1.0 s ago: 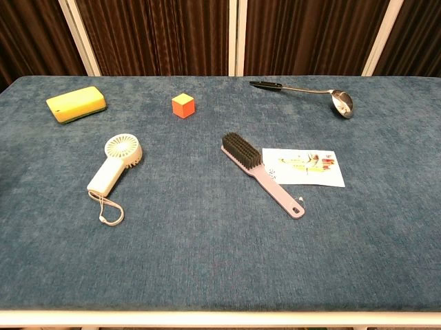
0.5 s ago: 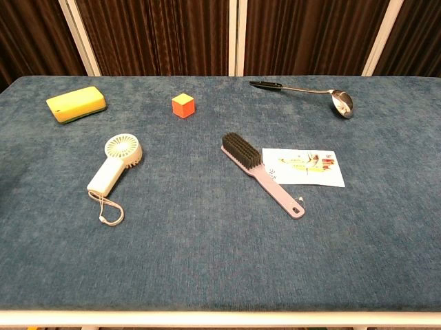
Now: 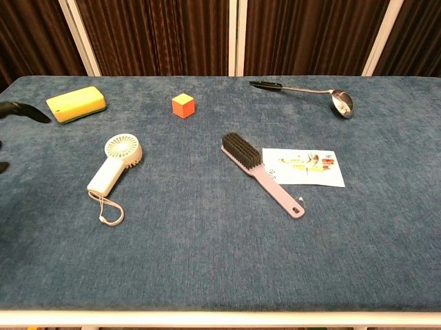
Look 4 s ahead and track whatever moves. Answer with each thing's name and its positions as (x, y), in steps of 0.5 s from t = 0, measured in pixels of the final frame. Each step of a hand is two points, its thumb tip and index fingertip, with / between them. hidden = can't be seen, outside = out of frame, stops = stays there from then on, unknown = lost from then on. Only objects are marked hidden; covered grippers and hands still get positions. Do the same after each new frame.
left robot hand: (8, 164)/(50, 122) (70, 185)/(108, 150) (83, 186)/(117, 156) (79, 187)/(112, 157) (81, 189)/(114, 160) (83, 195)/(116, 163) (73, 181)/(104, 154) (49, 148)/(75, 122) outside

